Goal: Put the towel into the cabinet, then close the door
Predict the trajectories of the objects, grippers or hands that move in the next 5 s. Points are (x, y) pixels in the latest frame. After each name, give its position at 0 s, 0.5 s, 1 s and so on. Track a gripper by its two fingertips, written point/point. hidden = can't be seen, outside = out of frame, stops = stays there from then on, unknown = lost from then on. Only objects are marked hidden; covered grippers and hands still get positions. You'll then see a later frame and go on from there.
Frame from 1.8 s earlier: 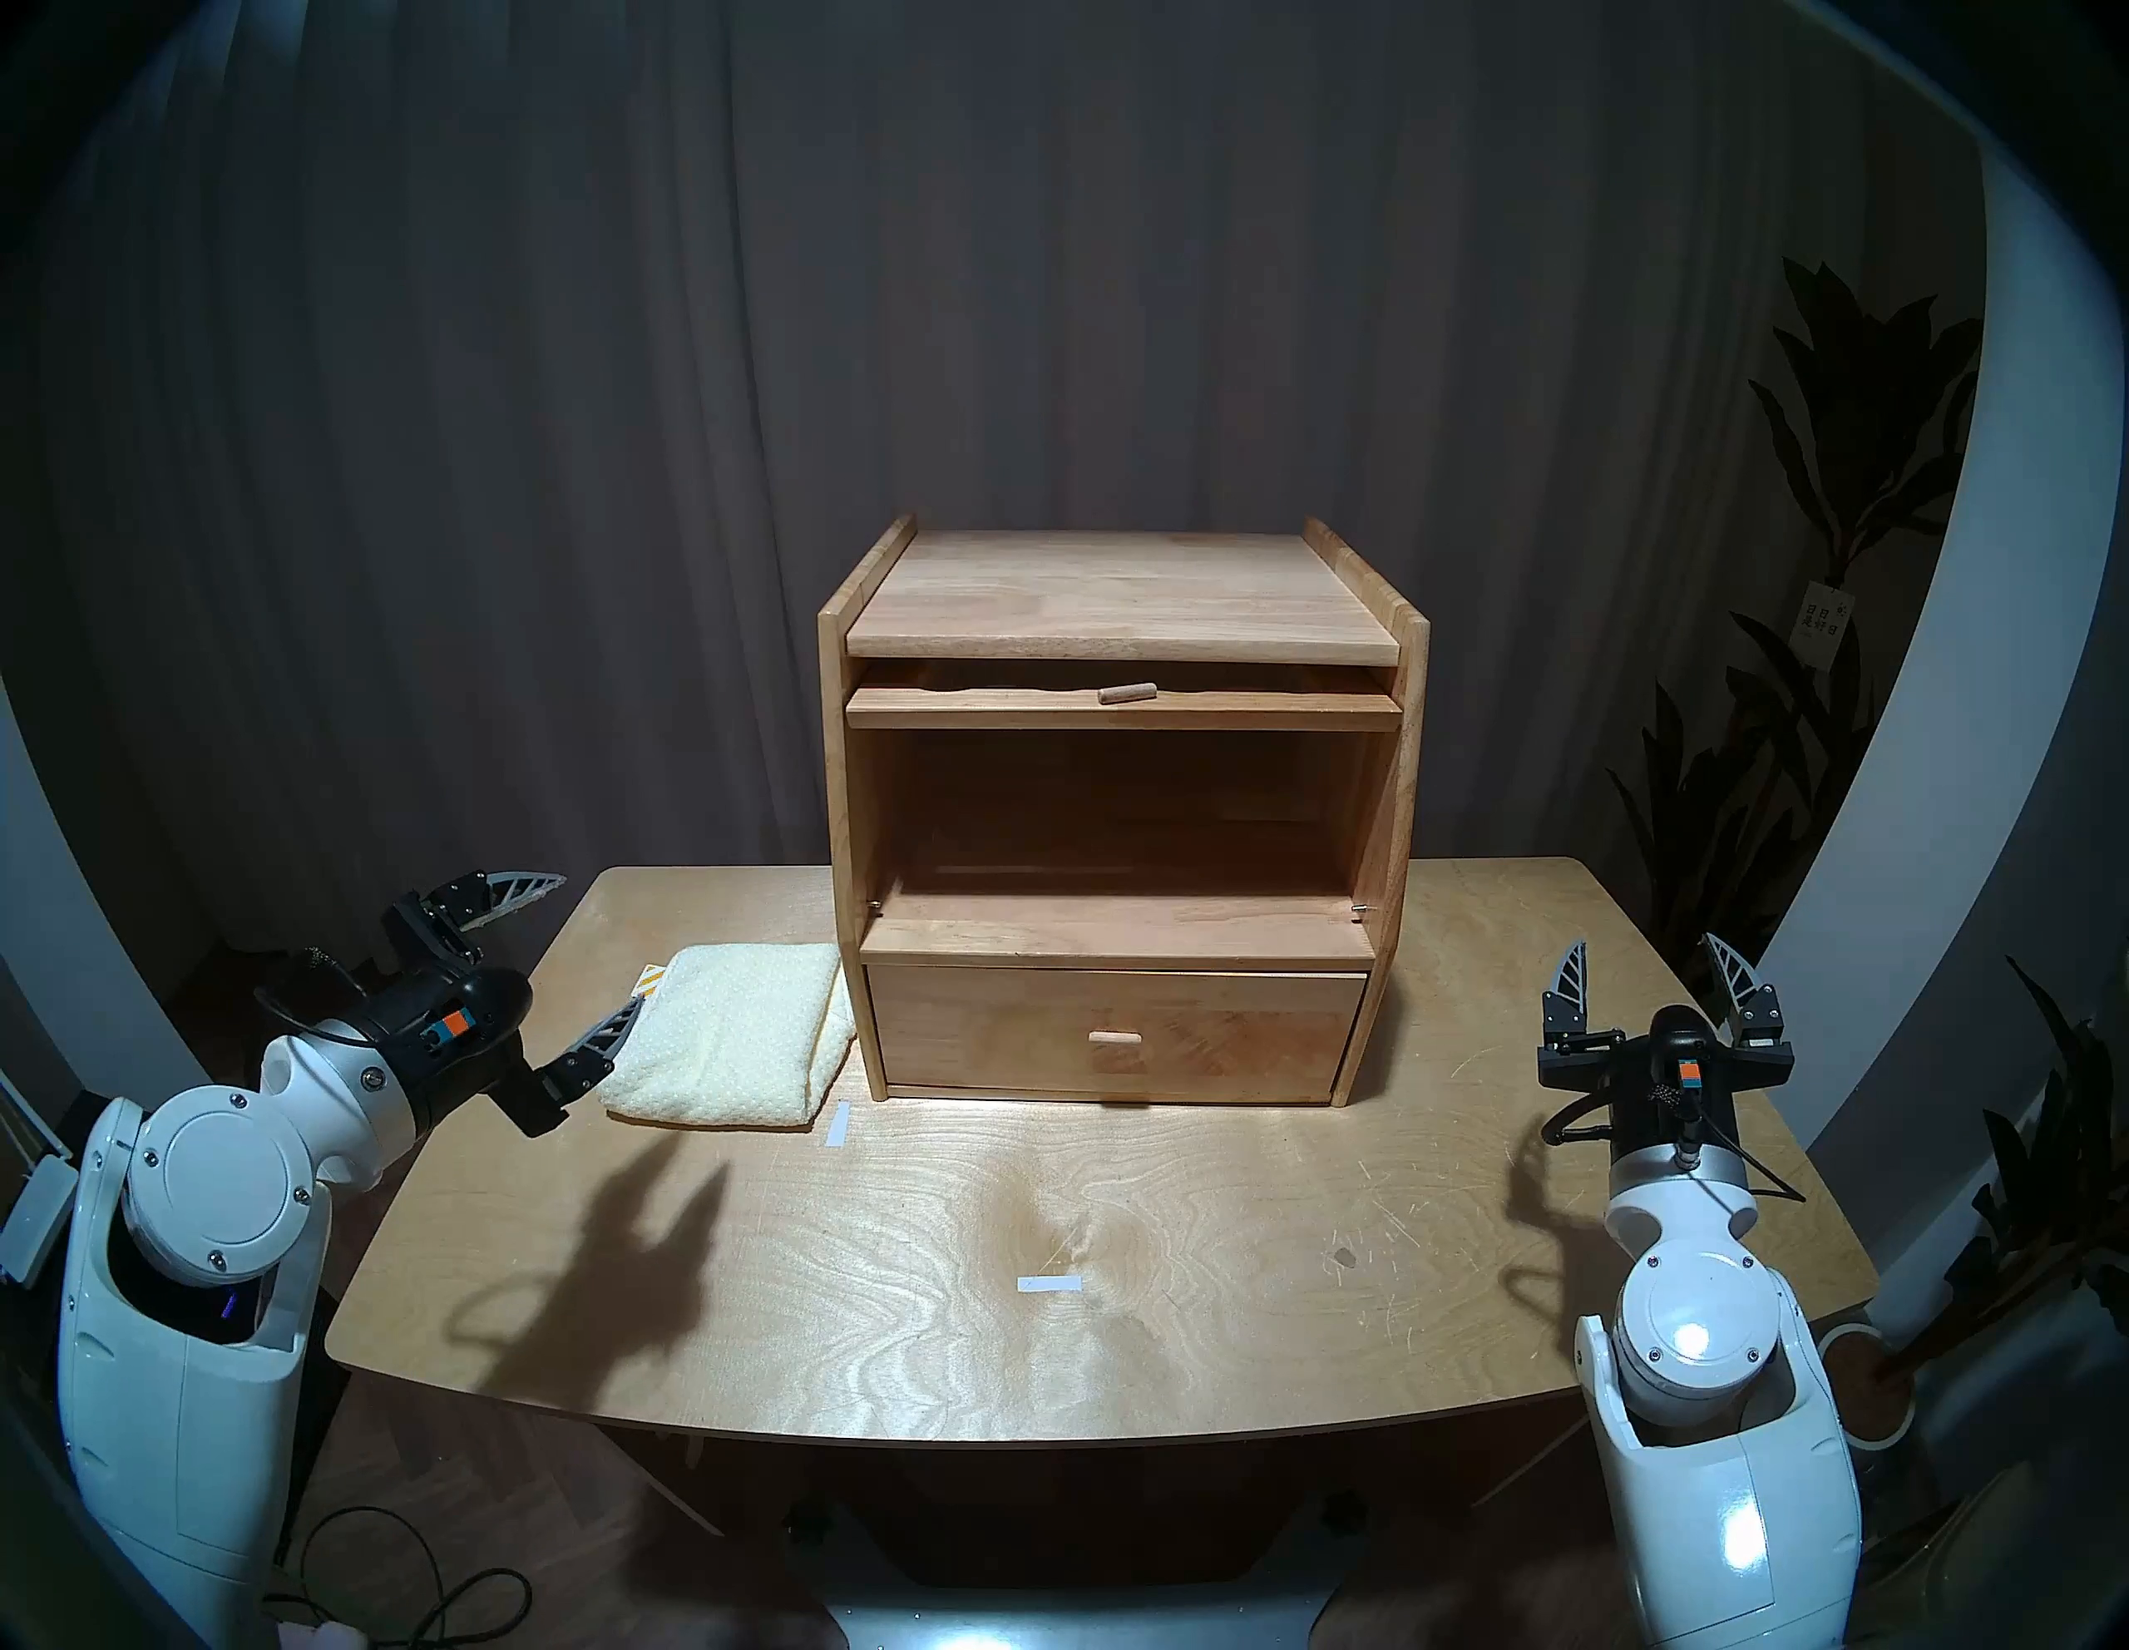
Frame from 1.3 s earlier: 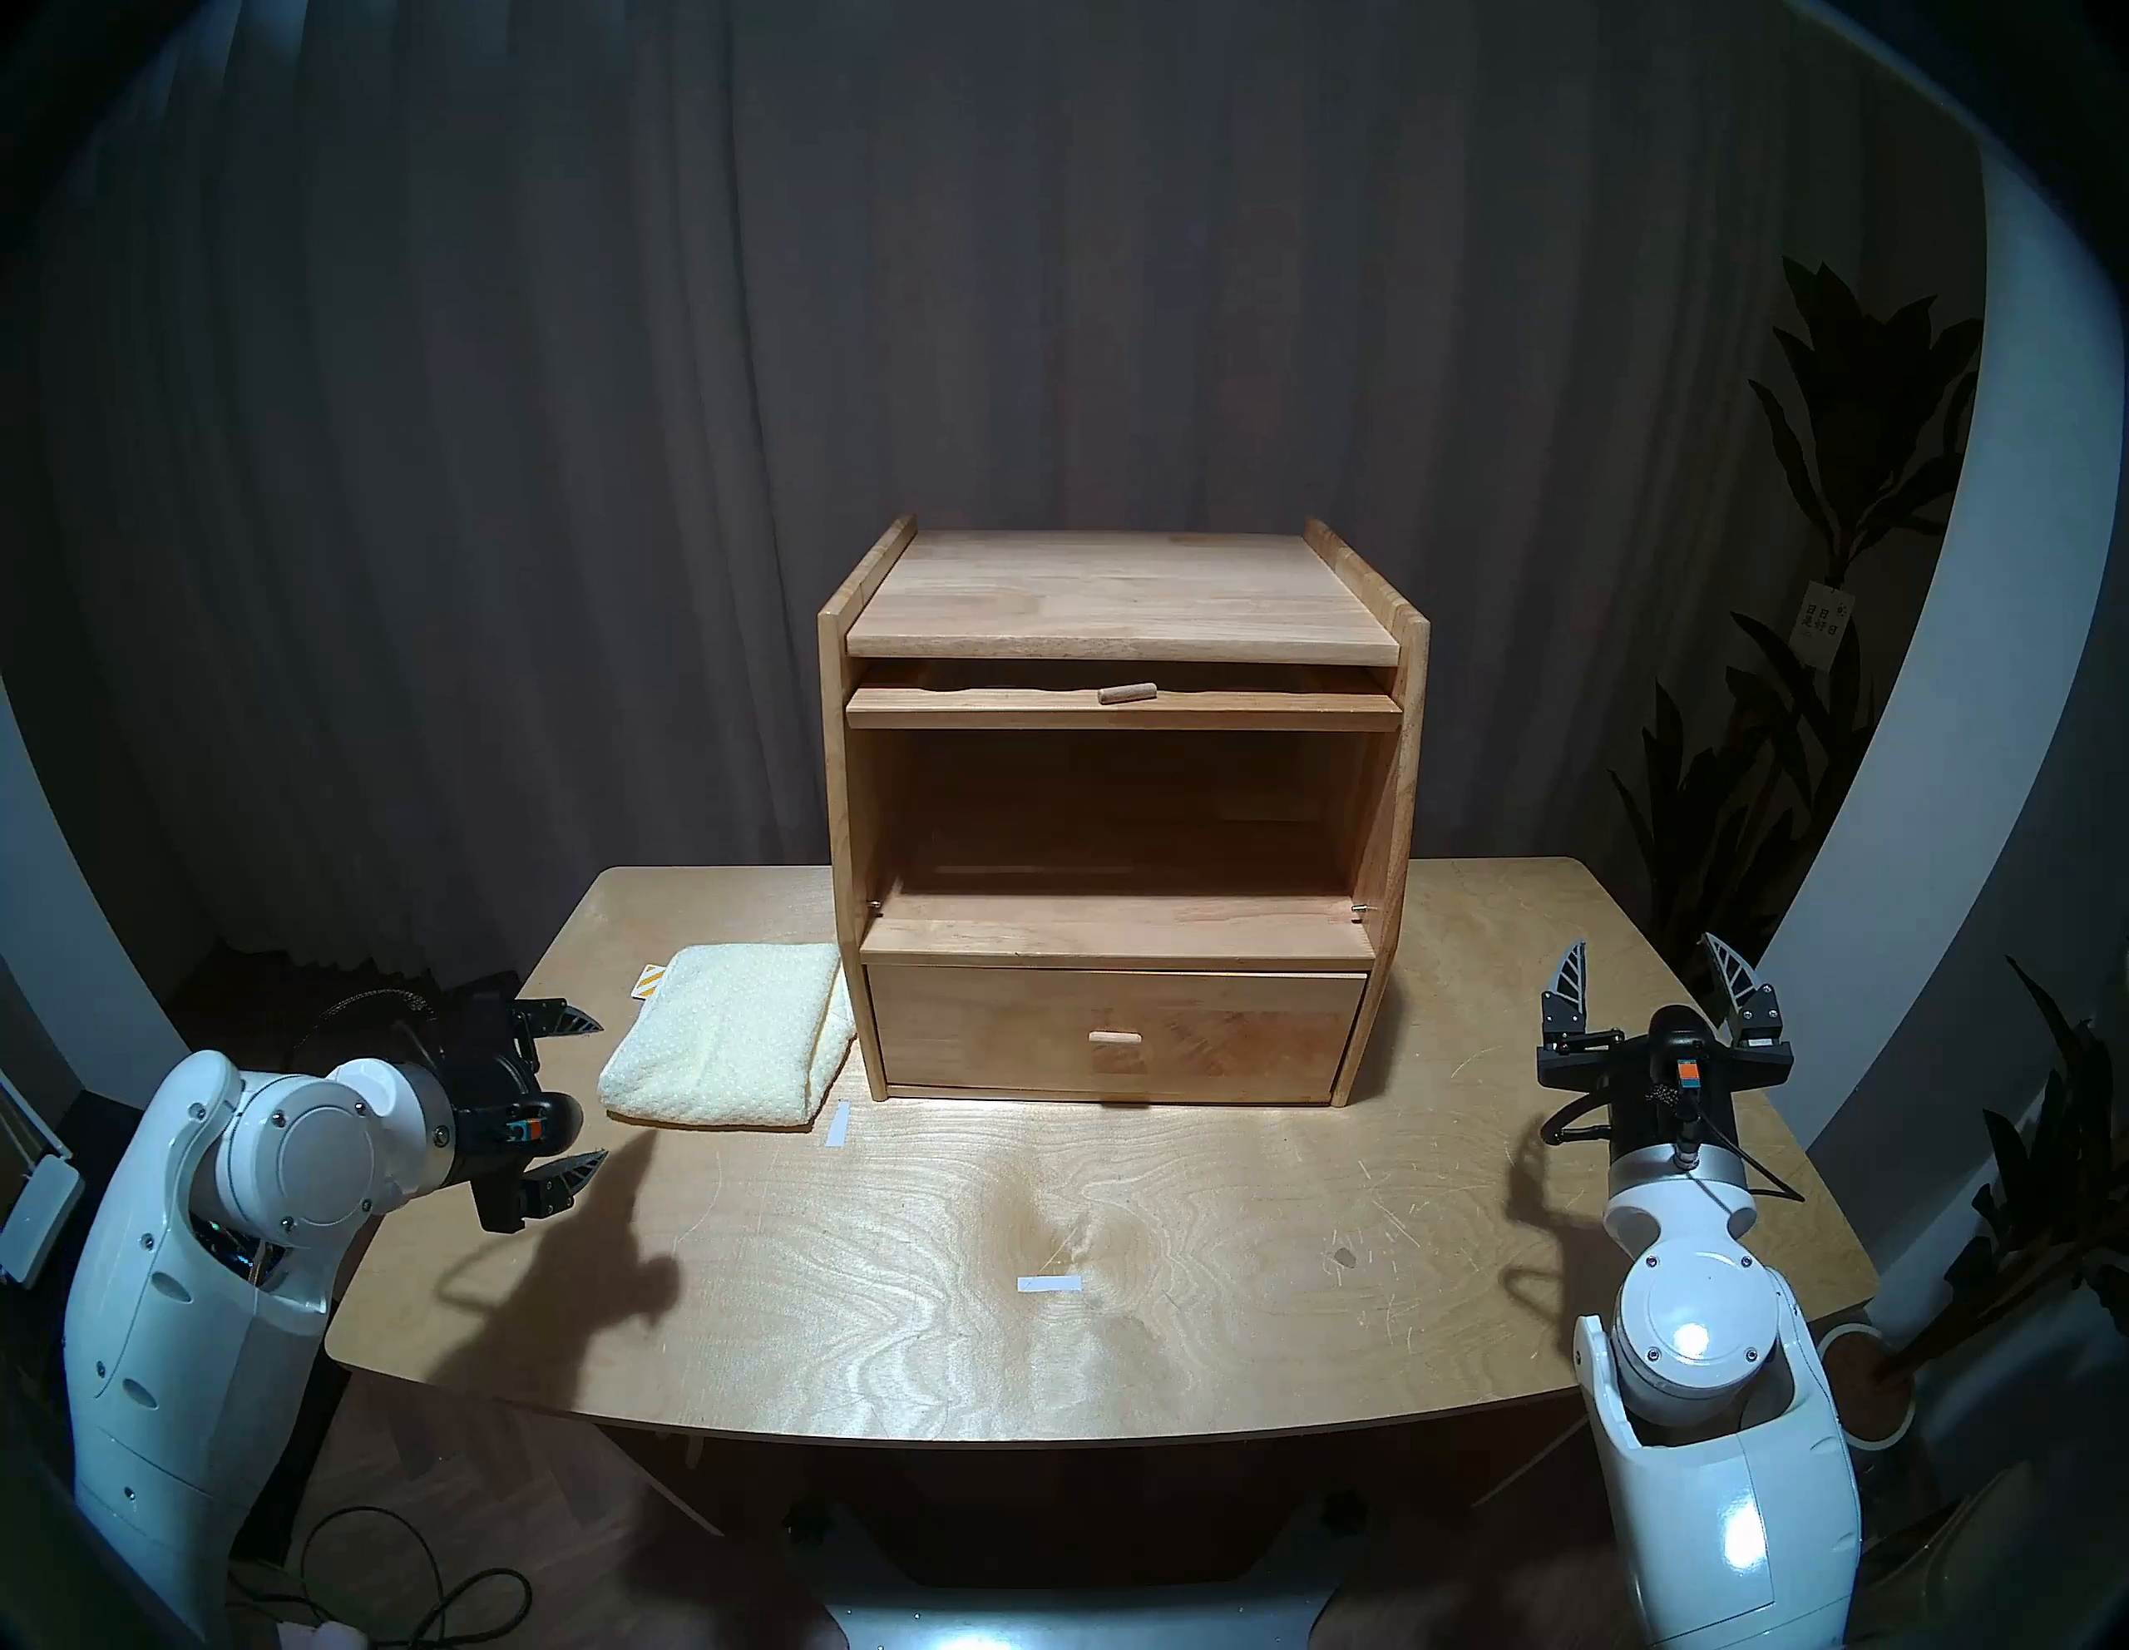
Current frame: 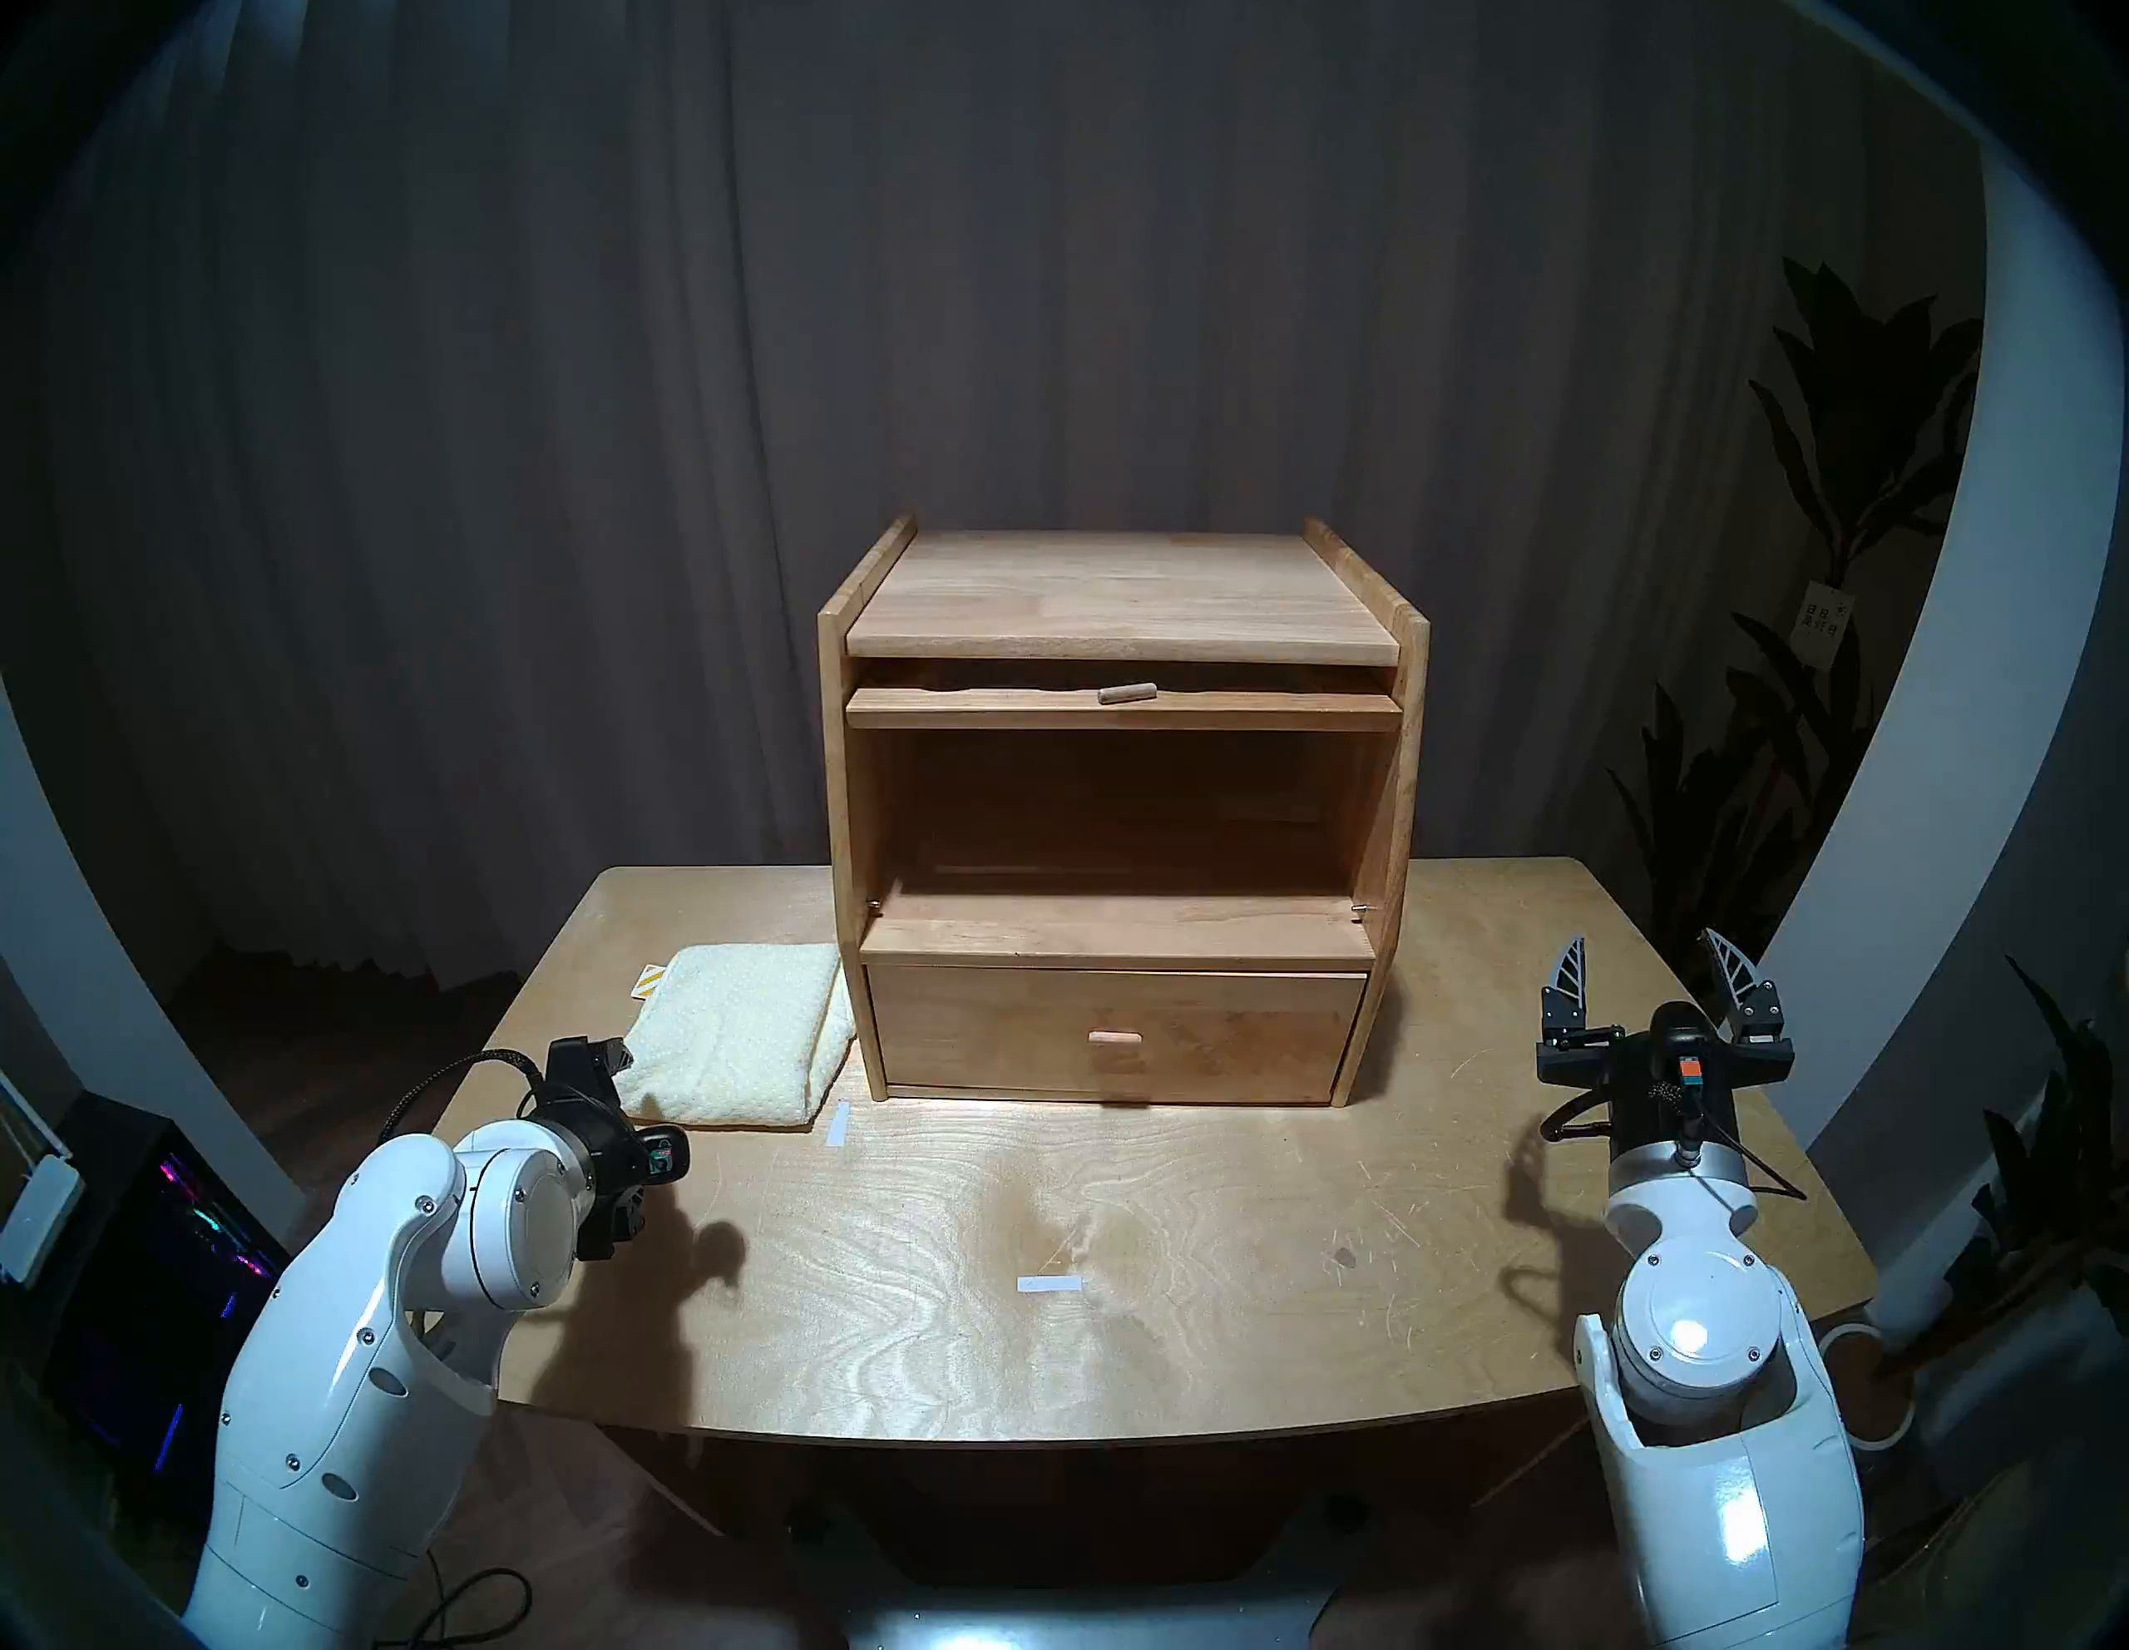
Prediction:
pale yellow towel: (735, 1031) (735, 1031) (735, 1031) (742, 1028) (759, 1011) (749, 963) (780, 901) (876, 869) (976, 859) (1064, 870) (1151, 882)
robot's left gripper: (630, 1067)/(641, 1164) (658, 1043)/(665, 1137) (656, 1016)/(658, 1106) (667, 1043)/(667, 1047) (680, 976)/(681, 978) (671, 899)/(674, 901) (710, 838)/(713, 839) (743, 738)/(745, 738) (893, 795)/(896, 795) (1011, 844)/(1015, 845) (1077, 784)/(1081, 786)

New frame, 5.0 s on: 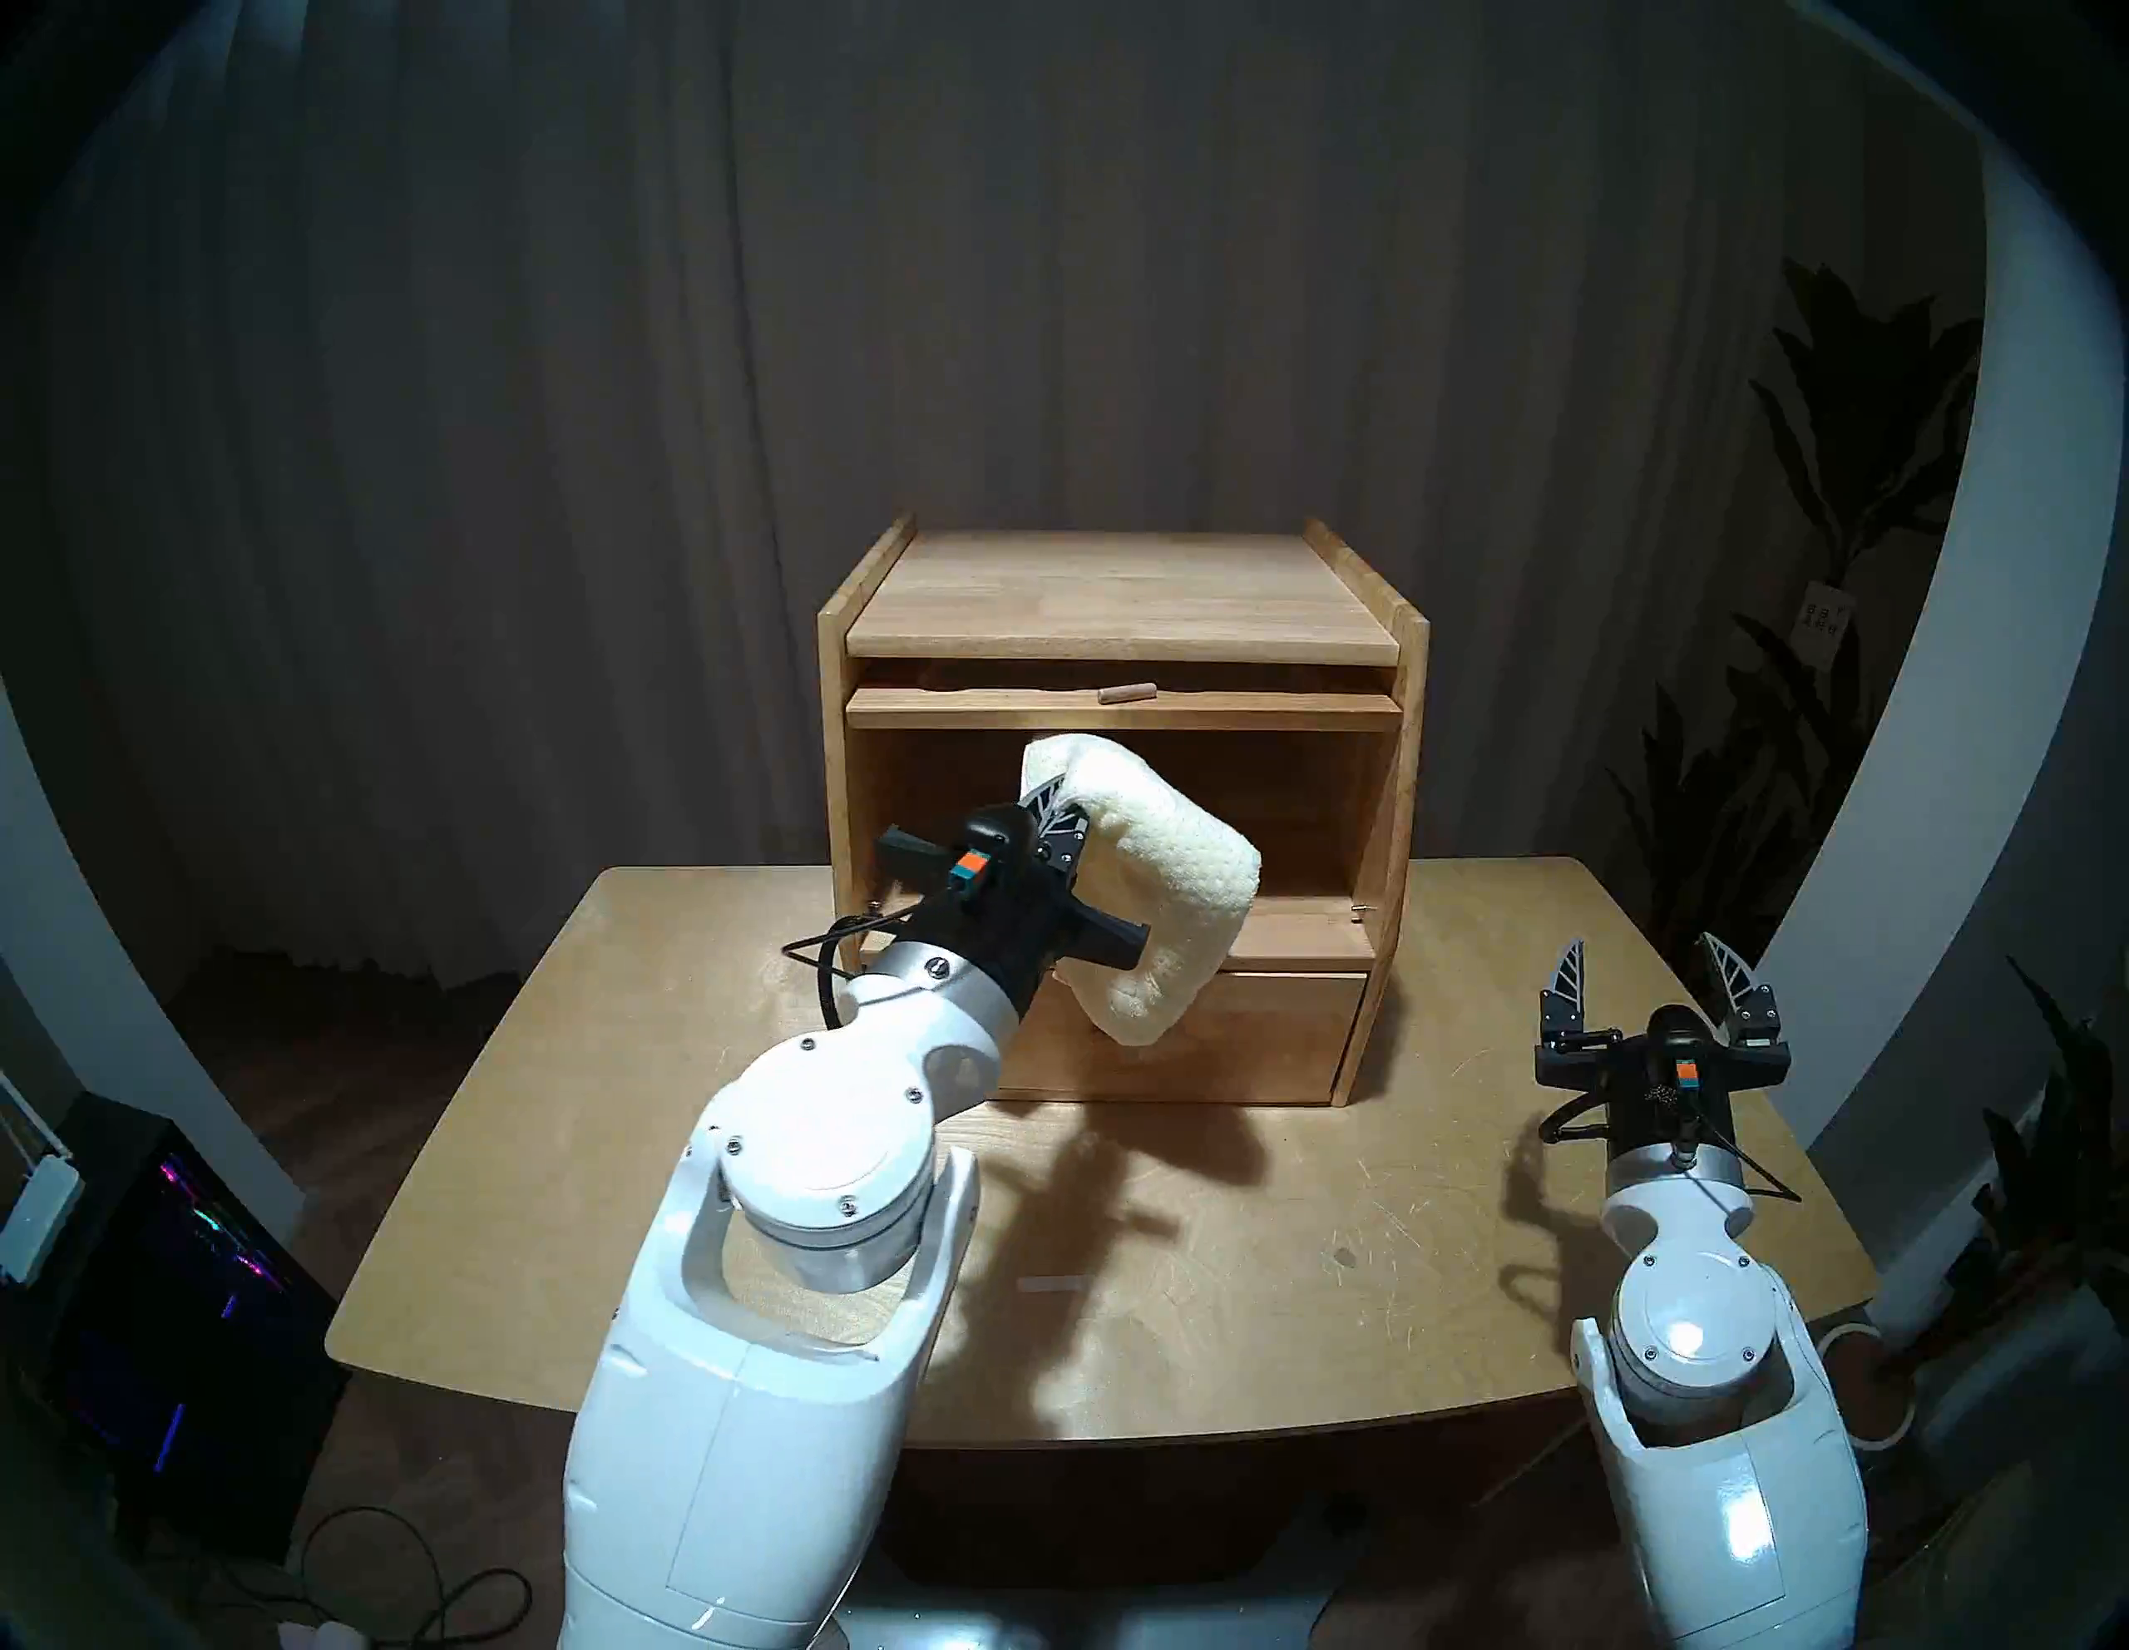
pale yellow towel: (1151, 882) (1129, 870) (1105, 852) (1110, 839) (1116, 827) (1109, 818) (1093, 811) (1080, 806) (1072, 808) stops
robot's left gripper: (1077, 784)/(1081, 786) (1033, 771)/(1036, 772) (1039, 754)/(1042, 755) (1031, 756)/(1034, 757) (1025, 752)/(1028, 753) (1084, 823)/(1087, 824) (1039, 746)/(1043, 747) (1032, 739)/(1035, 739) (1043, 779)/(1046, 779) stops

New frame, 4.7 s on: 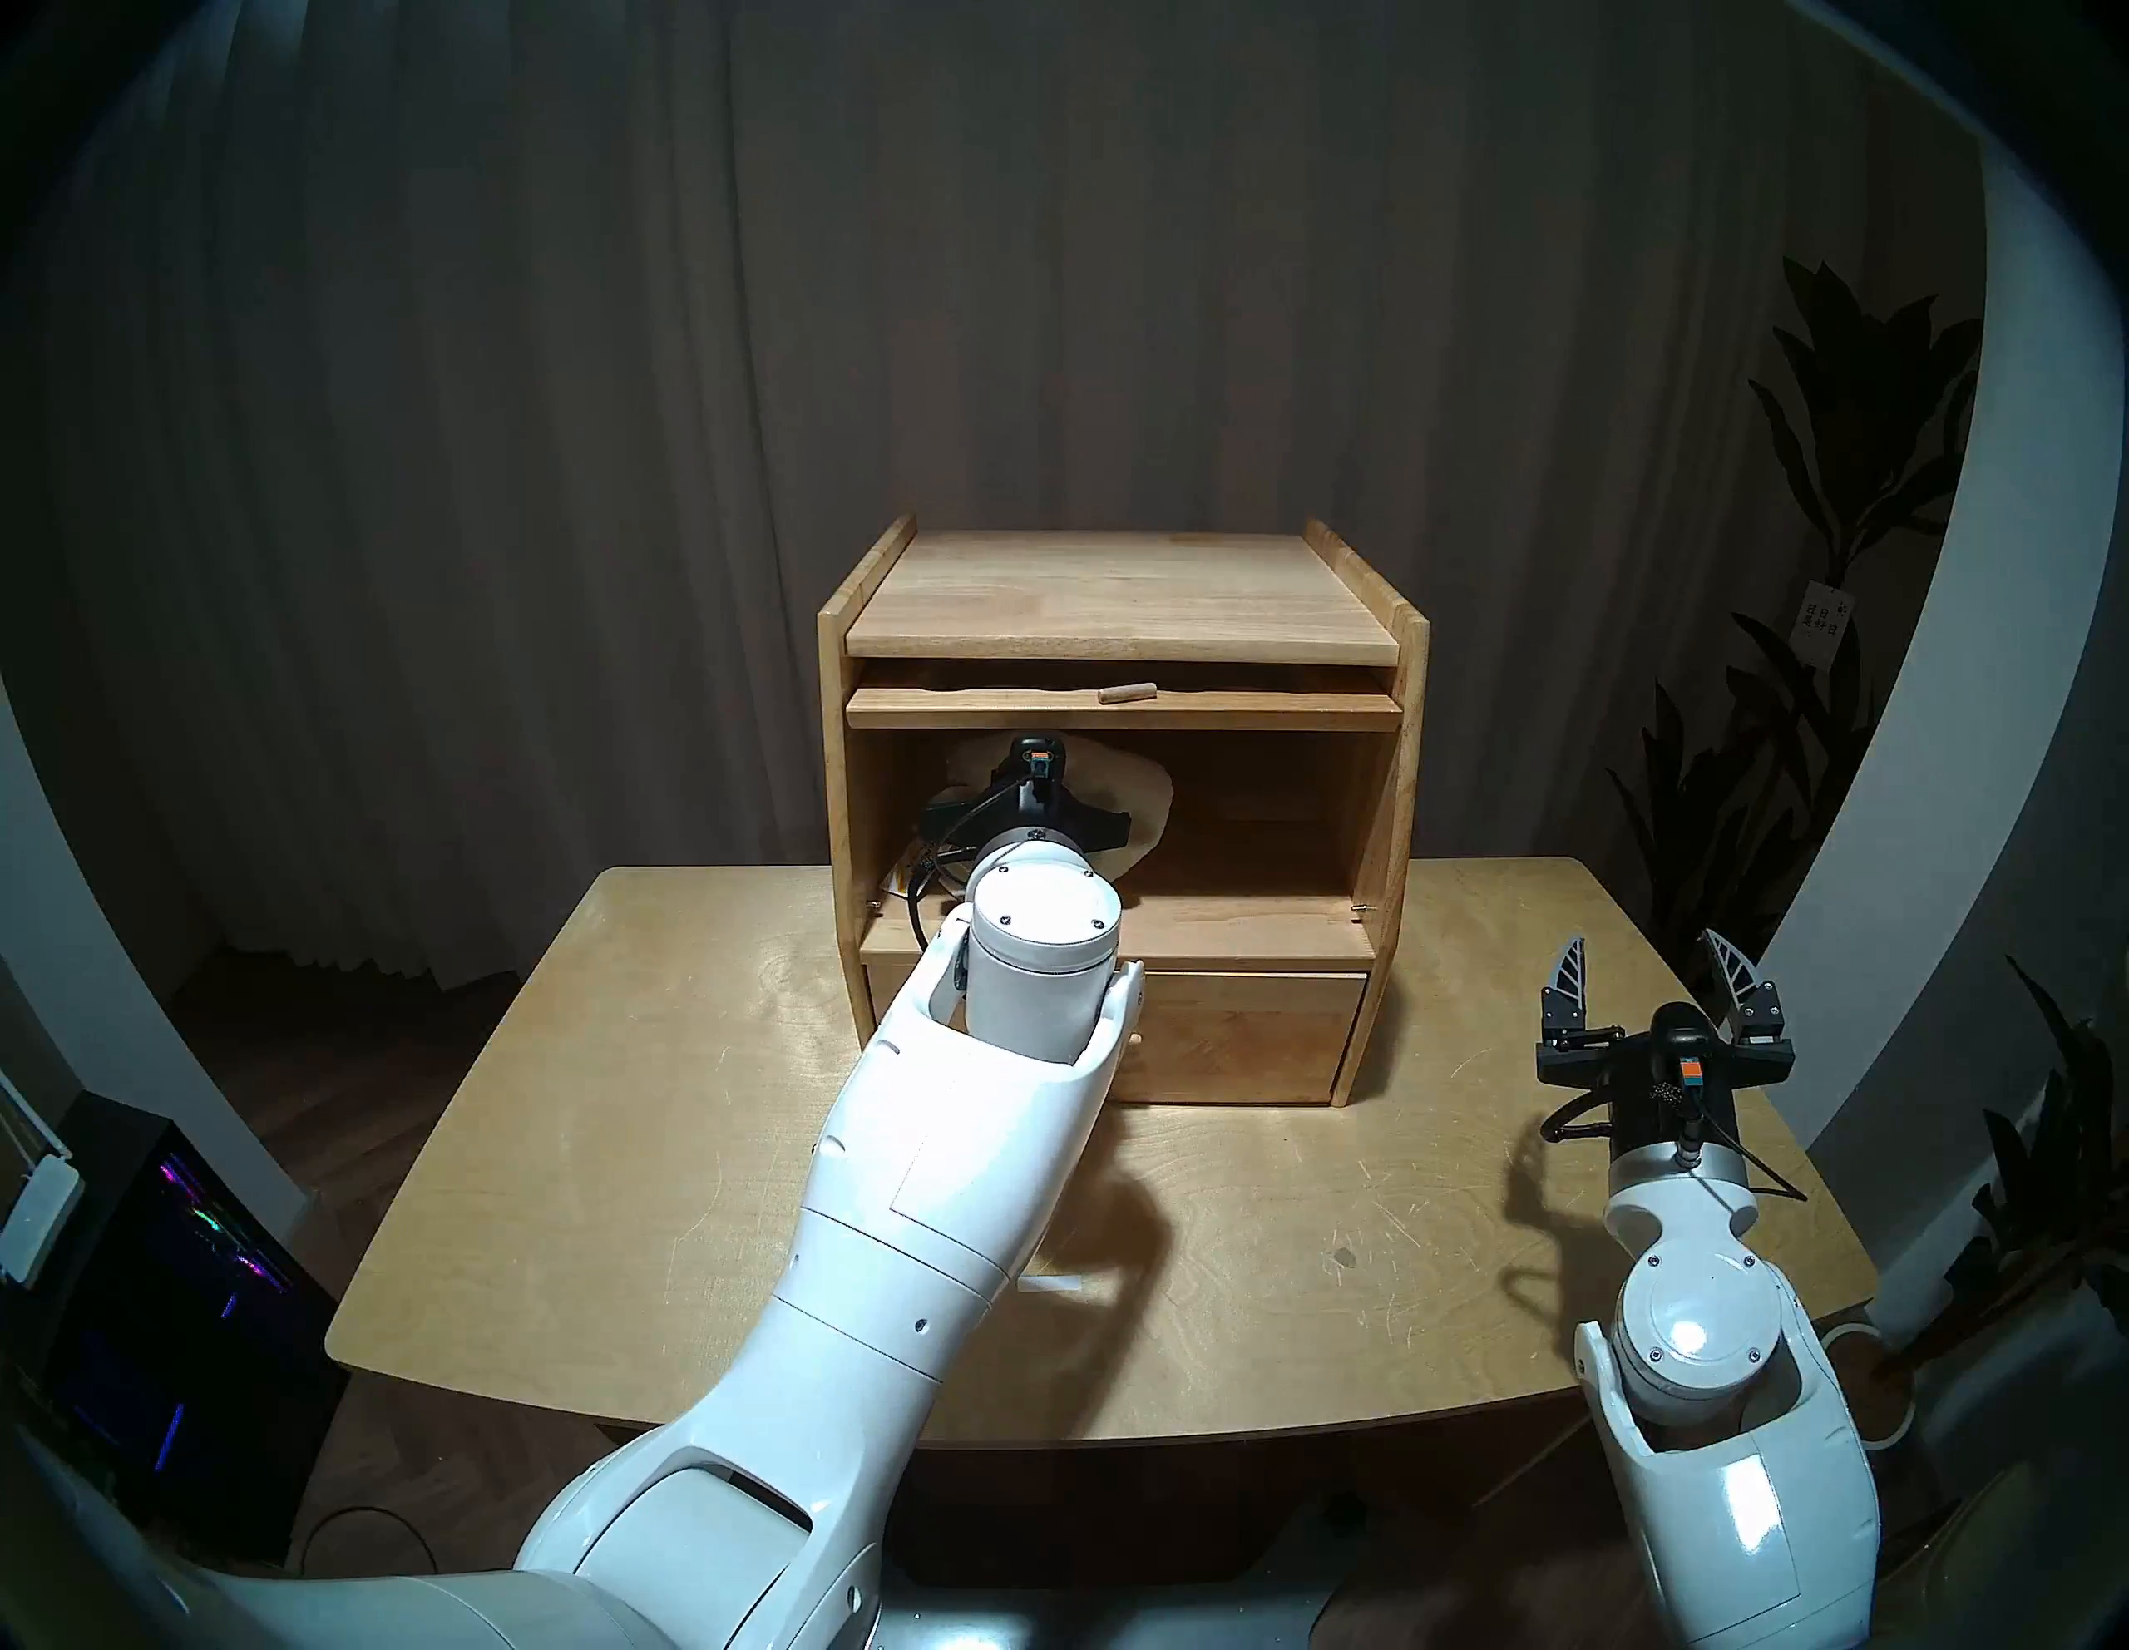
robot's left gripper: (1021, 762)/(1023, 762) (1043, 793)/(1045, 793) (1046, 780)/(1049, 781) (1059, 773)/(1061, 773) (1061, 765)/(1064, 766) (1060, 769)/(1062, 769) (1027, 760)/(1095, 773) (1014, 800)/(1108, 816) (934, 763)/(1036, 774) (1038, 780)/(1045, 780) (963, 885)/(967, 885)

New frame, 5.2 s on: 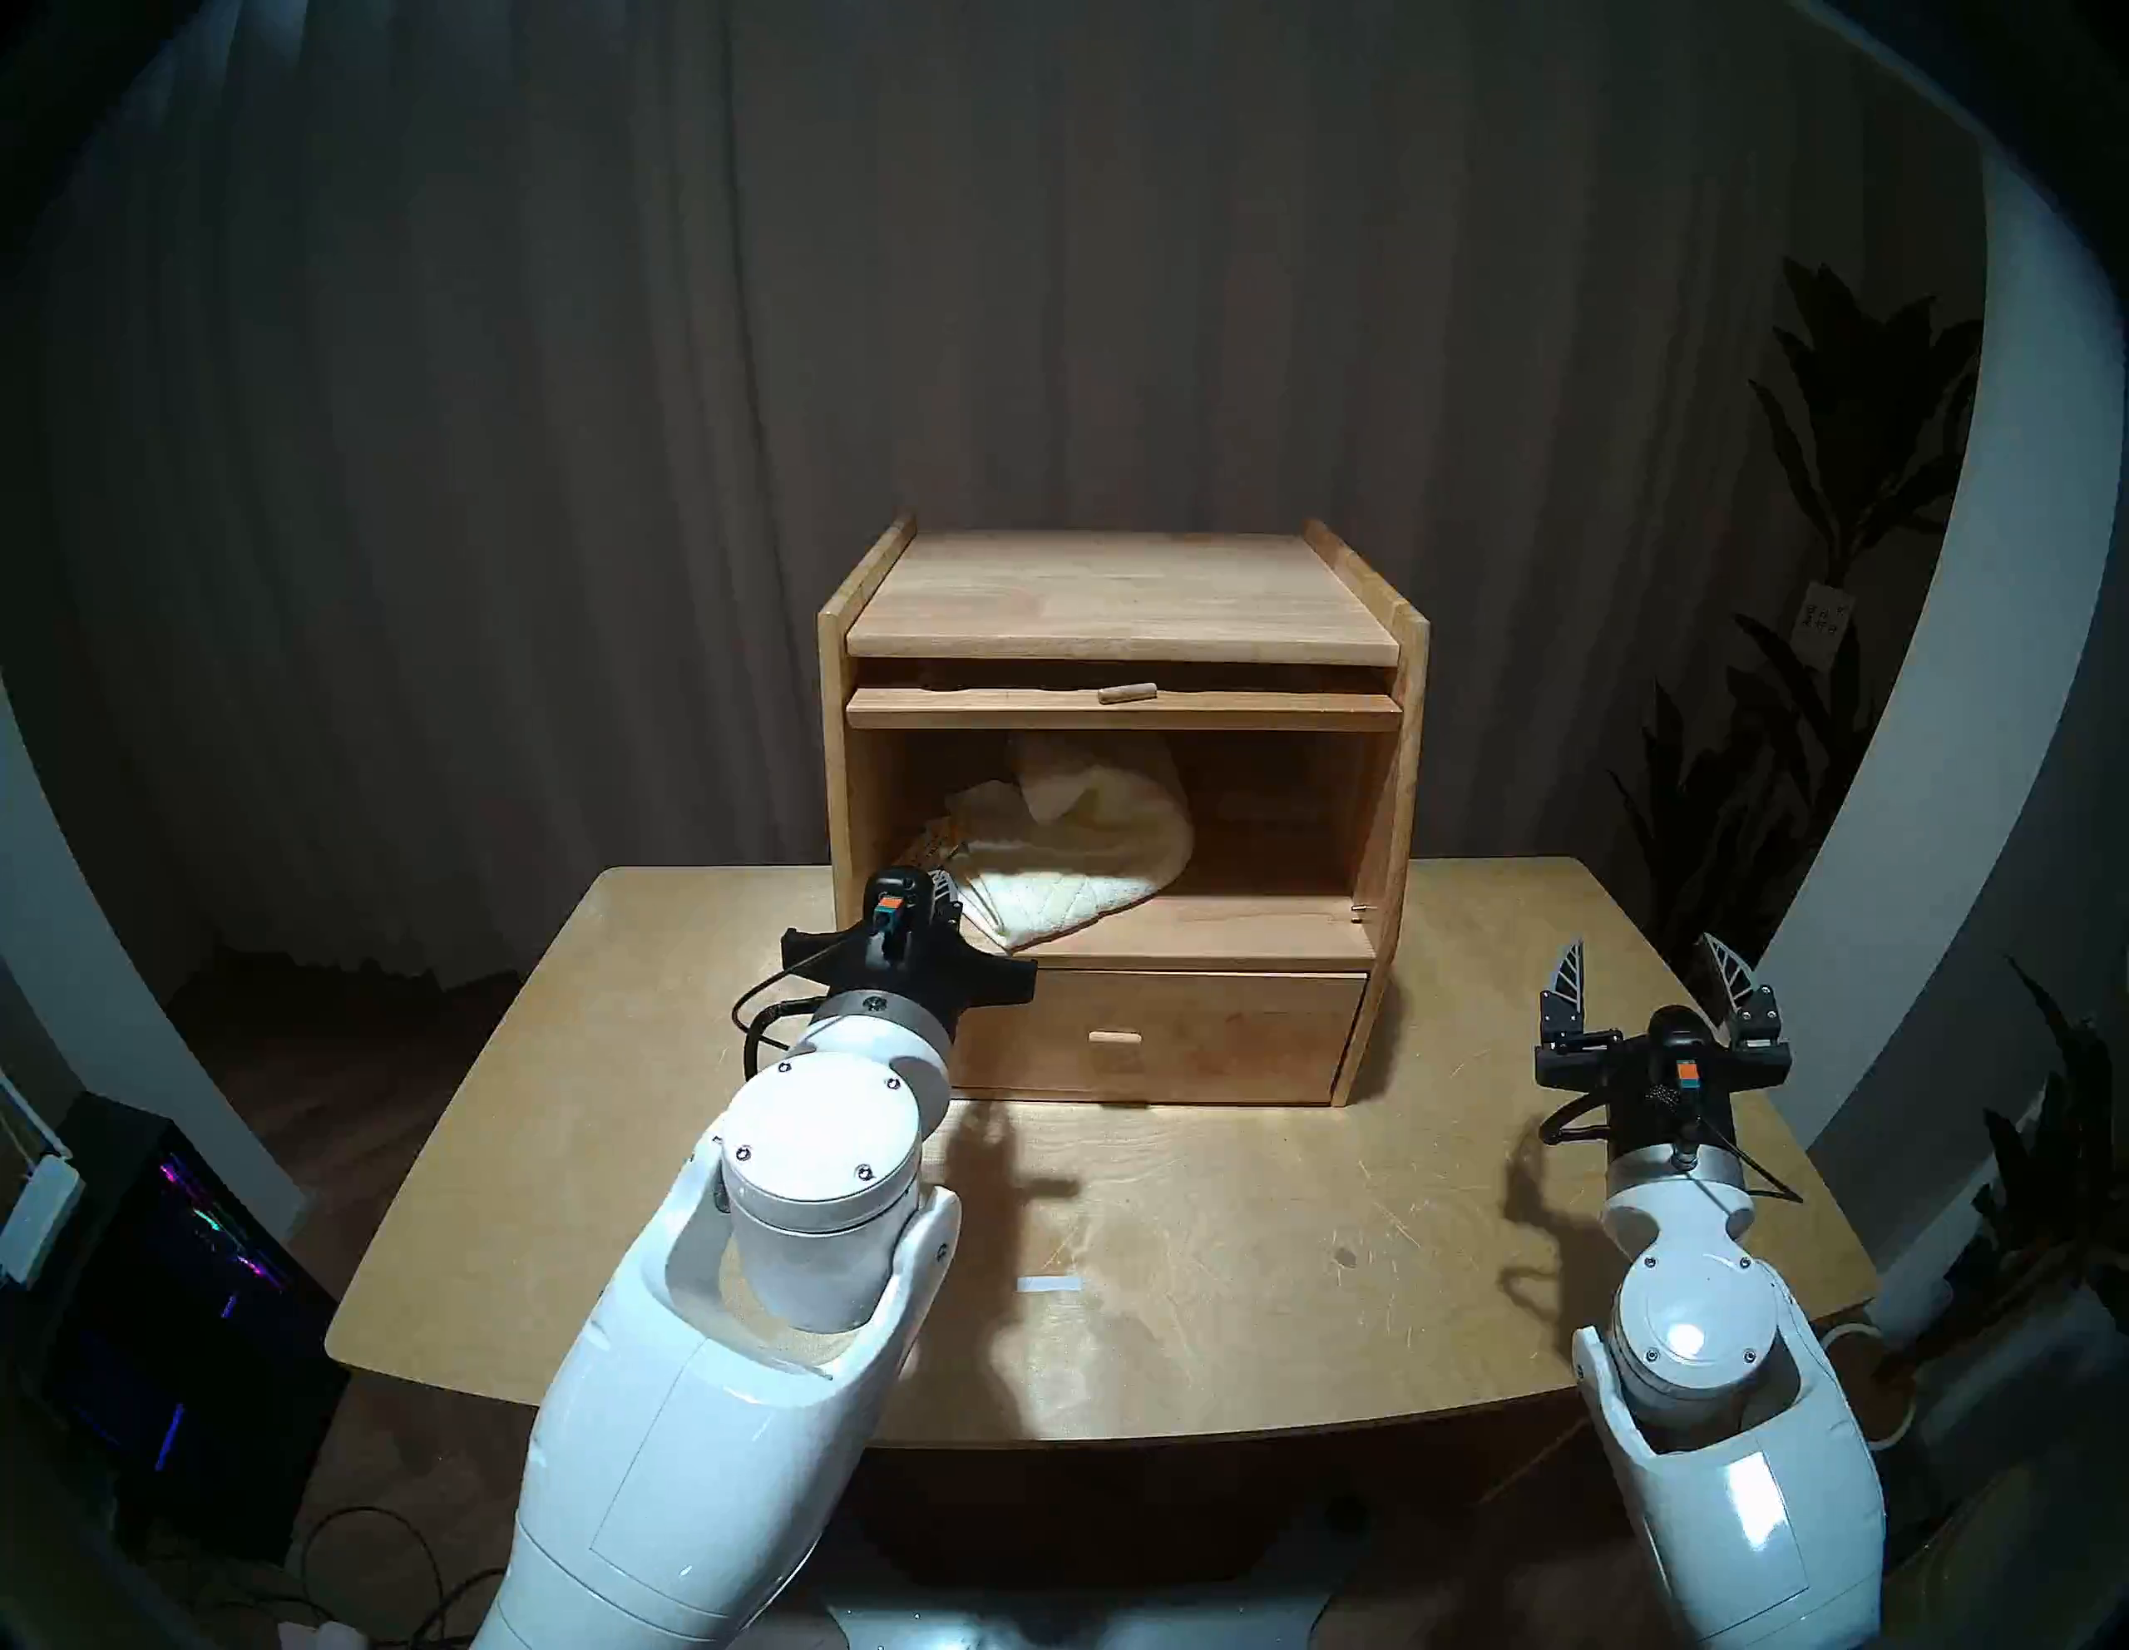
robot's left gripper: (940, 879)/(943, 880) (963, 898)/(967, 899) (984, 904)/(987, 905) (1040, 895)/(1043, 896) (1025, 918)/(1028, 919) (993, 945)/(996, 947) (1005, 923)/(1008, 925) (1021, 919)/(1023, 921) (1059, 897)/(1061, 898) (1039, 858)/(1042, 860) (1040, 833)/(1042, 835)

